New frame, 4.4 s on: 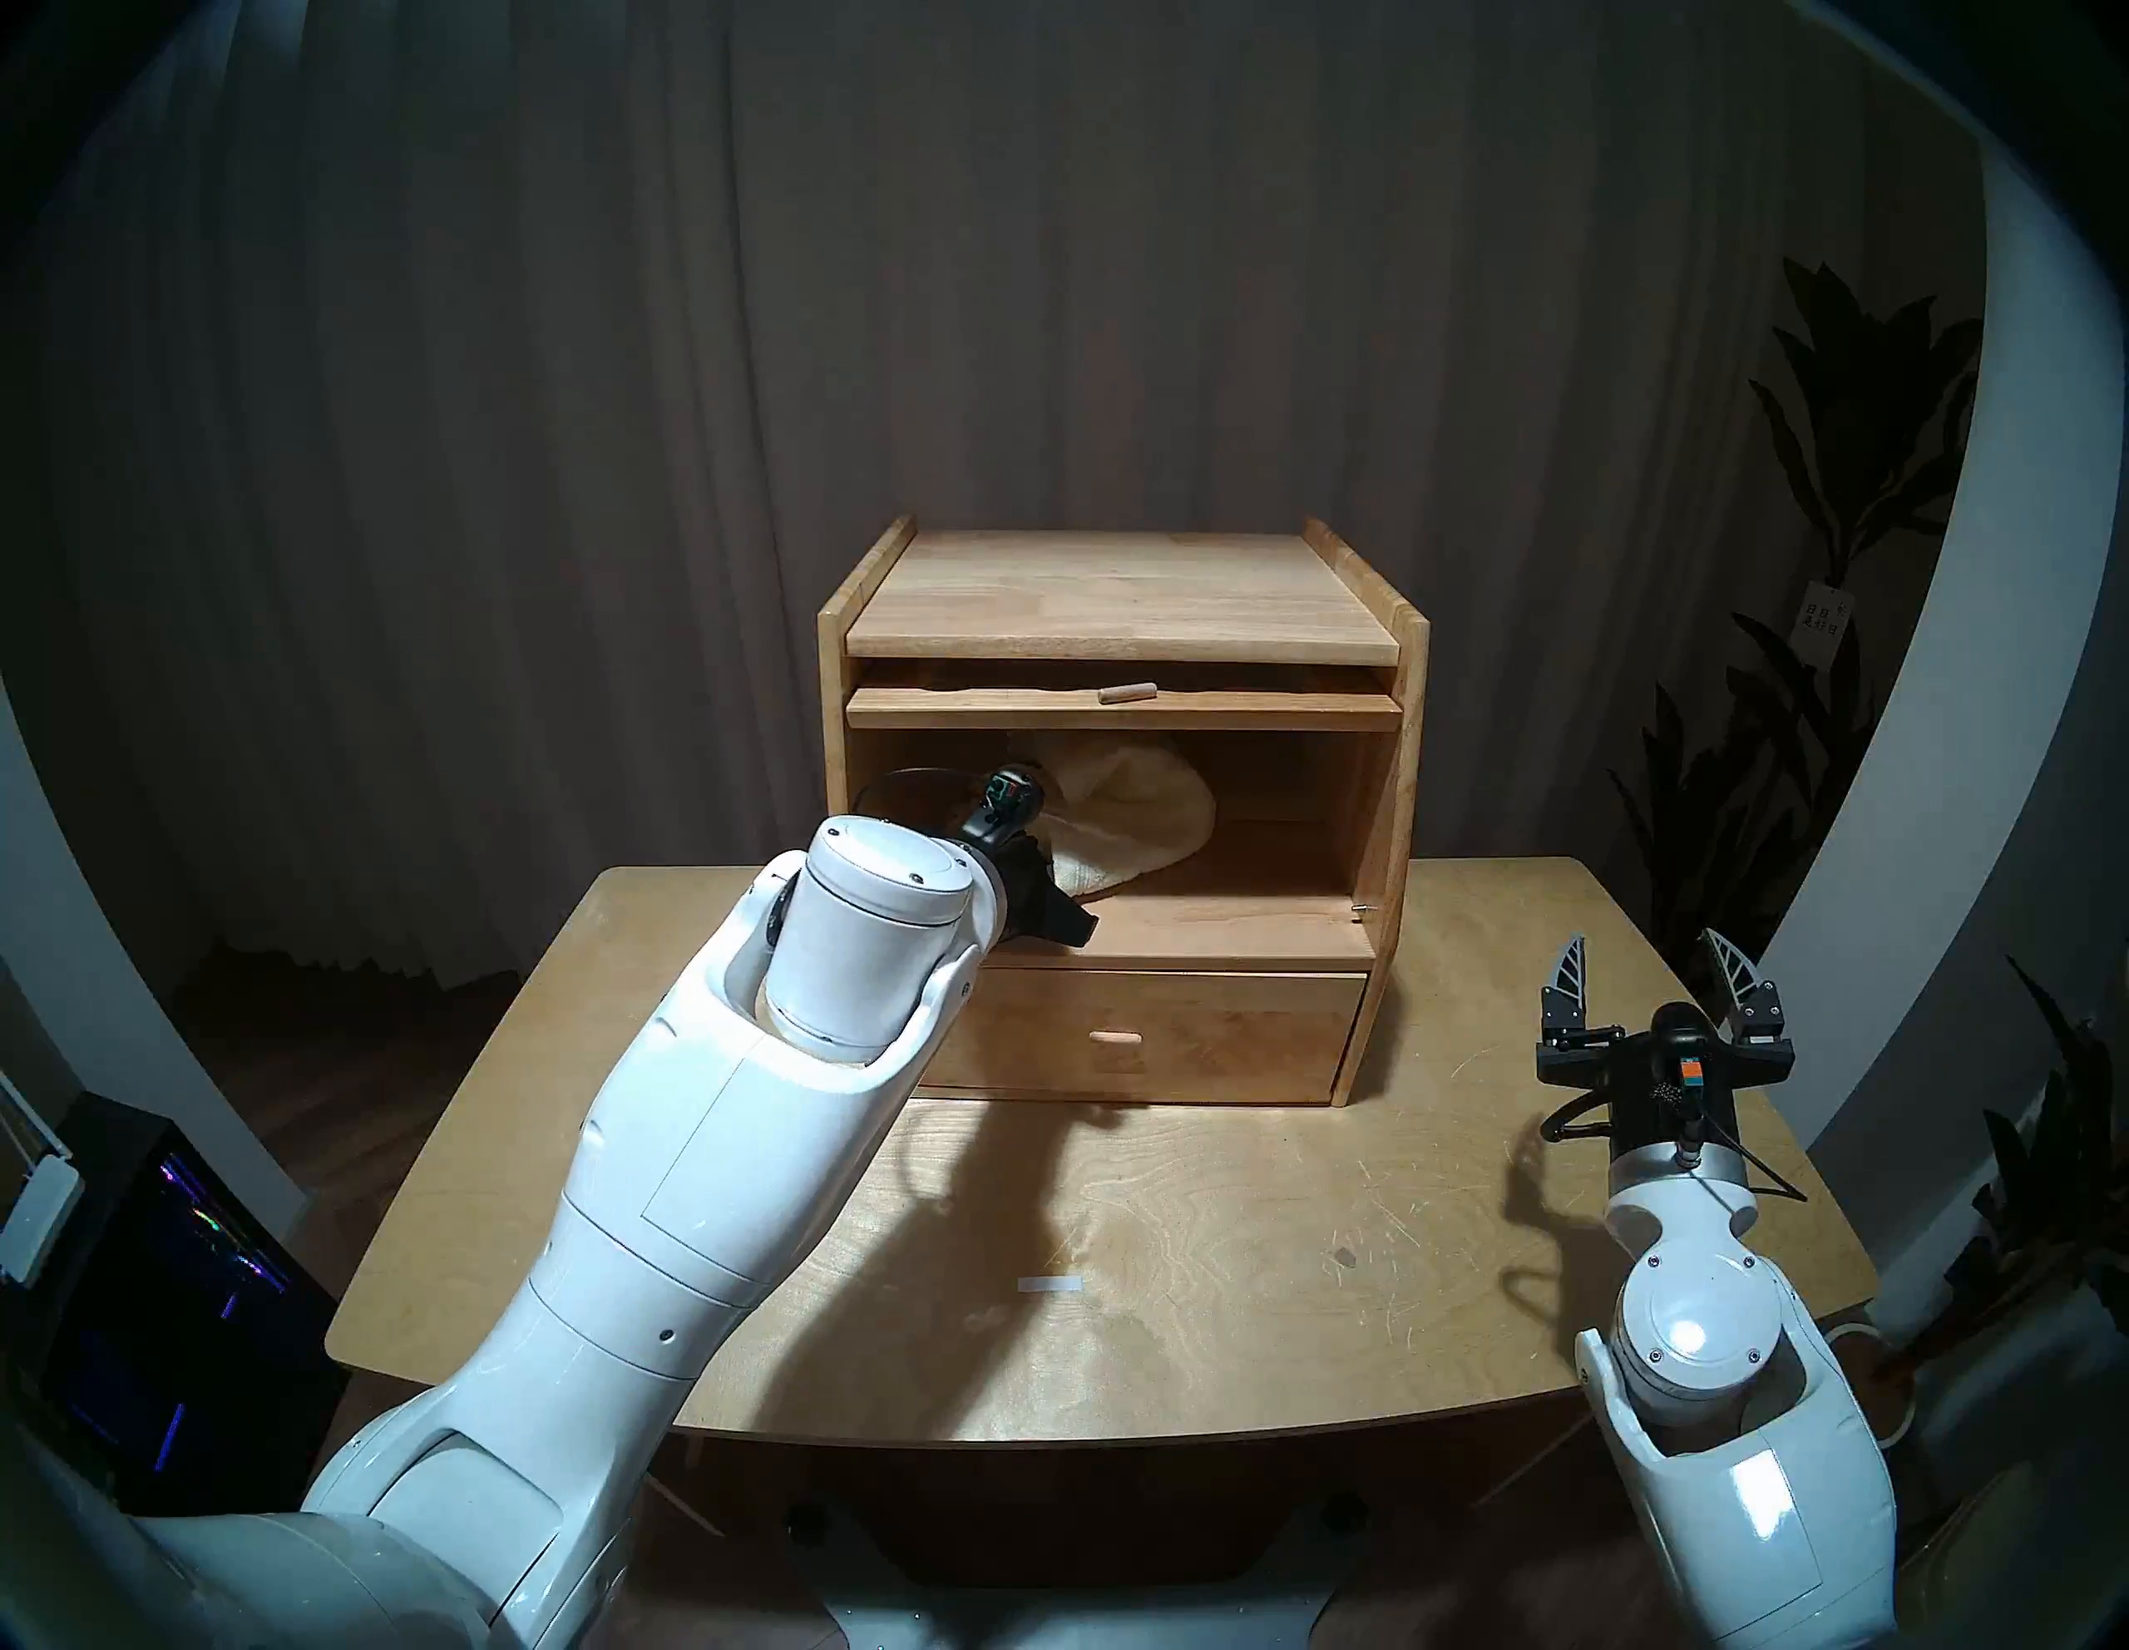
robot's left gripper: (1041, 858)/(1043, 860) (1042, 843)/(1044, 844) (1002, 863)/(1094, 904) (992, 763)/(1093, 804) (845, 483)/(972, 527) (489, 602)/(614, 611) (451, 766)/(569, 759) (433, 792)/(551, 776) (410, 789)/(530, 766) (426, 794)/(545, 774) (434, 764)/(555, 752)
robot's right gripper: (1703, 933)/(1579, 936) (1703, 933)/(1579, 936) (1702, 934)/(1579, 937) (1699, 940)/(1577, 943) (1697, 944)/(1575, 947) (1695, 901)/(1570, 903) (1634, 689)/(1491, 735) (1493, 634)/(1391, 739) (1337, 743)/(1297, 850) (1289, 717)/(1260, 823) (1258, 687)/(1233, 790)

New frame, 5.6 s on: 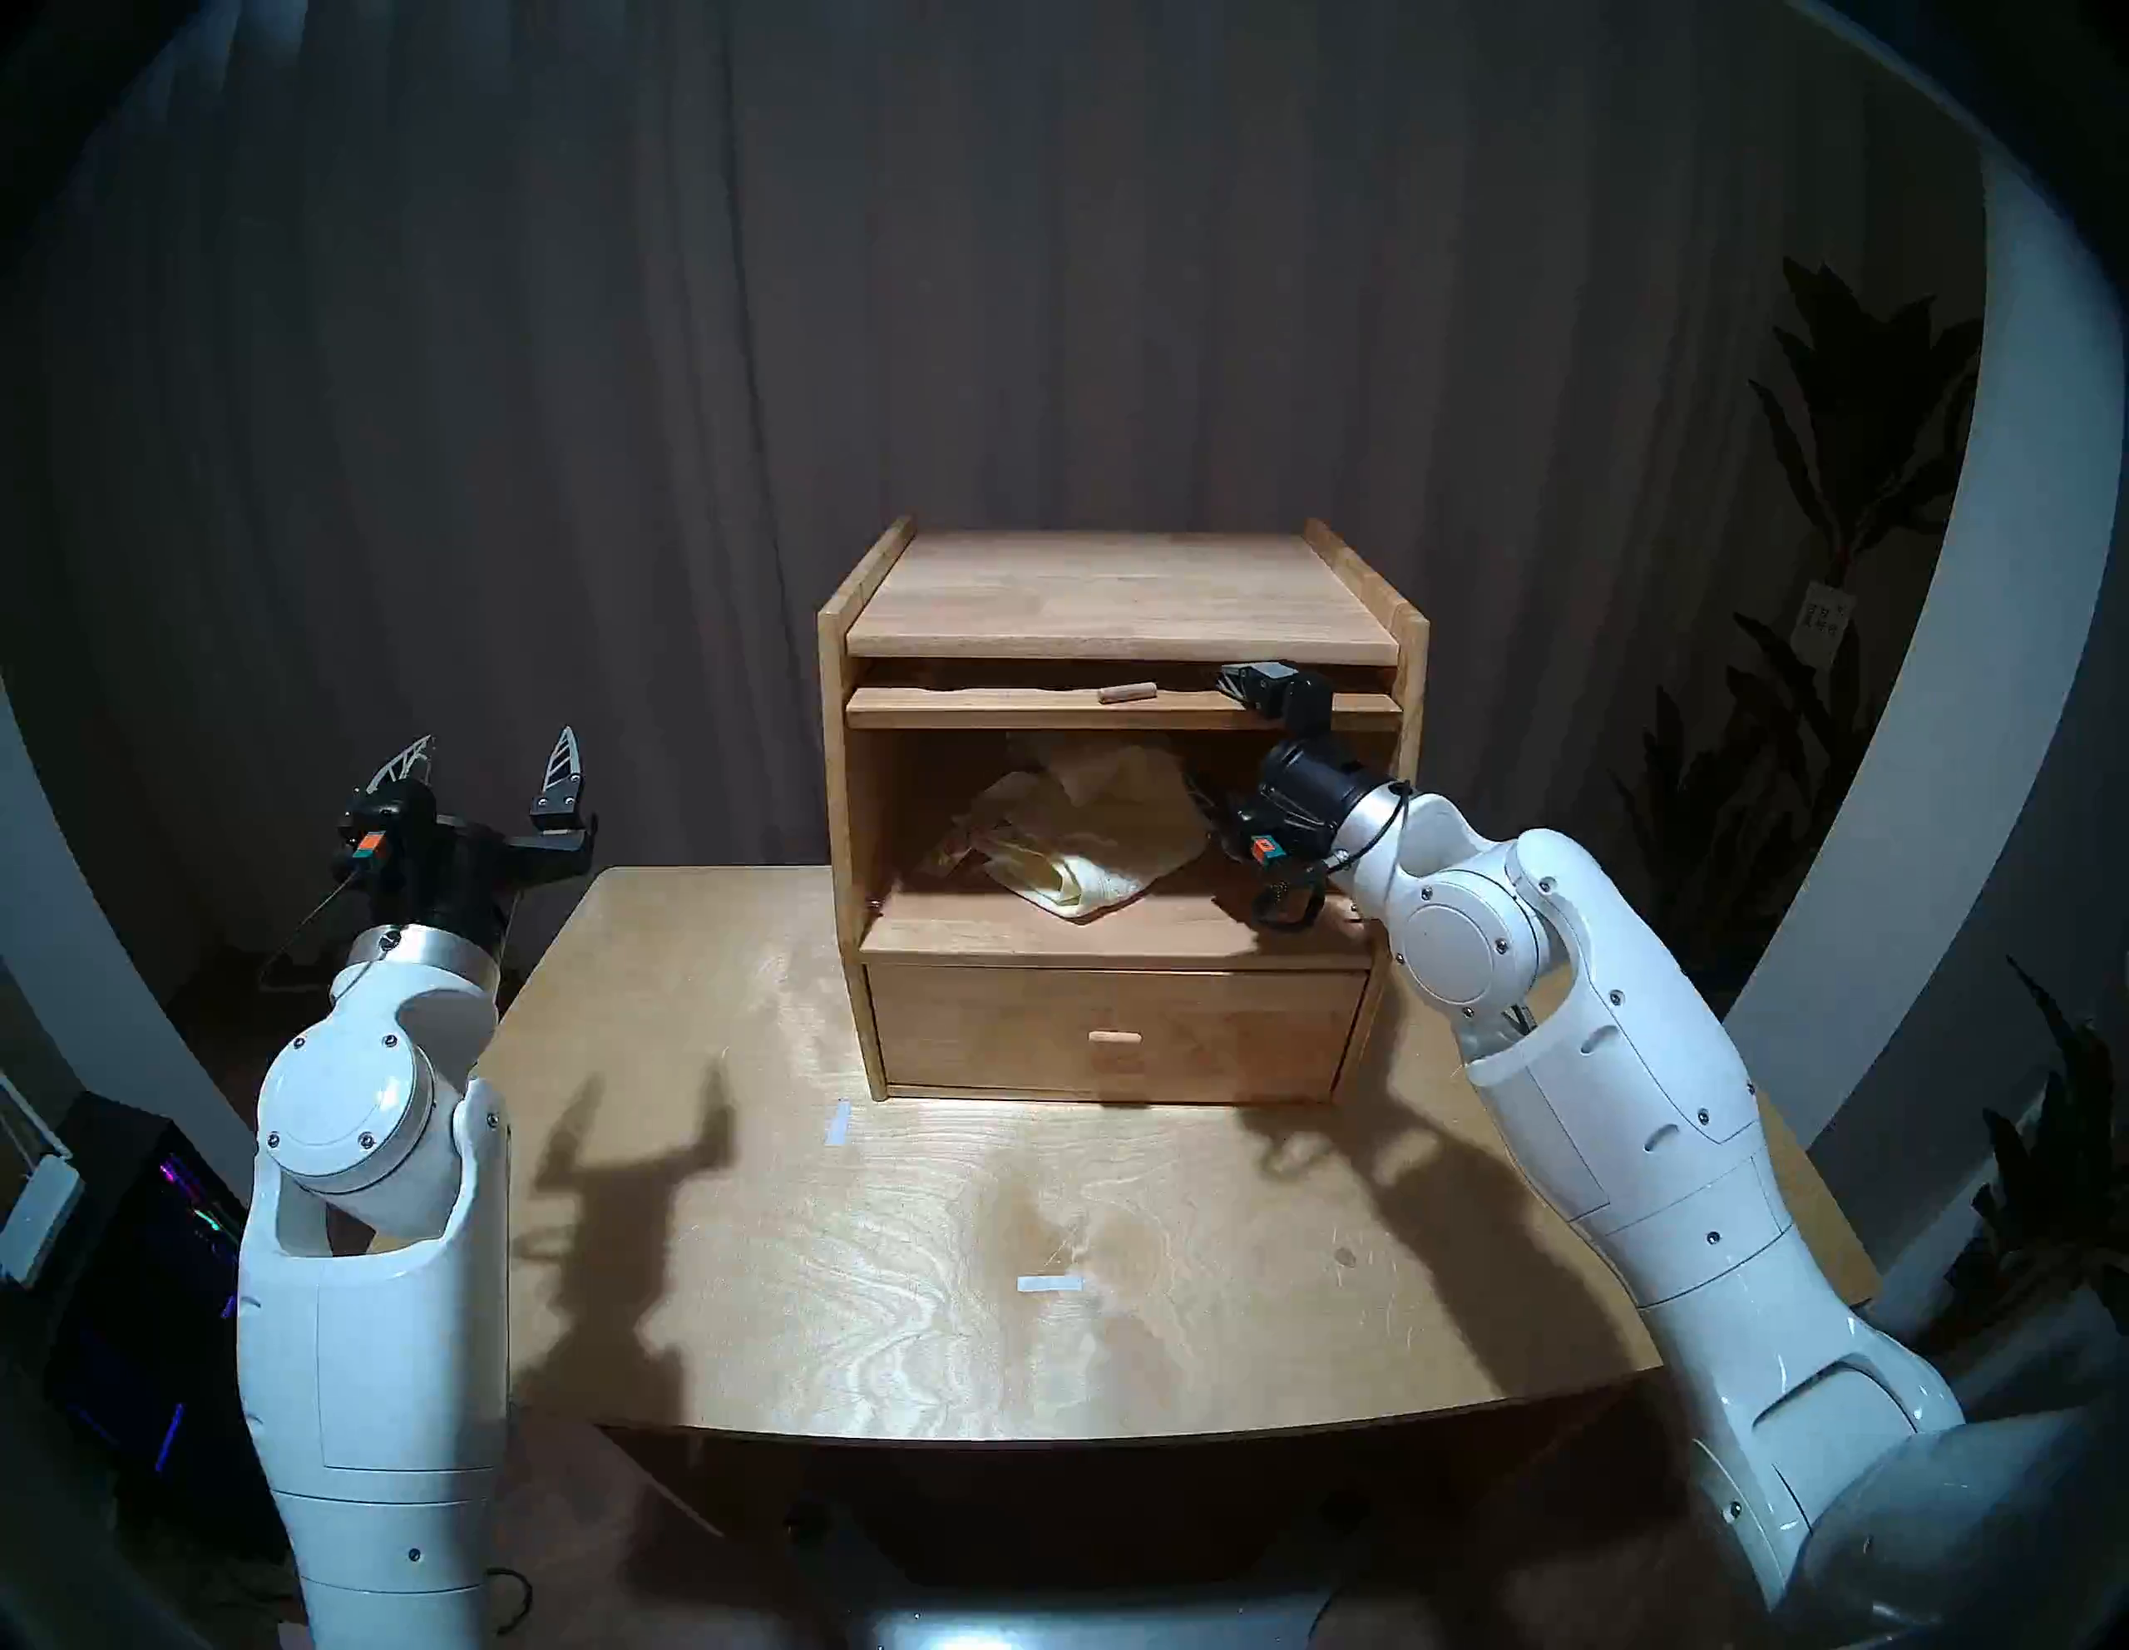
wooden cabinet door with ribbed glass: (1121, 692) (1118, 685) (1119, 687) (1121, 691) (1121, 699) (1121, 715) (1123, 738) (1122, 763) (1118, 792) stops
robot's right gripper: (1200, 667)/(1182, 763) (1176, 660)/(1172, 687) (1174, 669)/(1169, 695) (1175, 676)/(1168, 702) (1167, 700)/(1159, 726) (1164, 731)/(1157, 752) (1163, 765)/(1155, 786) (1174, 797)/(1164, 819) (1136, 839)/(1126, 859) (1188, 787)/(1101, 932) (1612, 595)/(1446, 675)

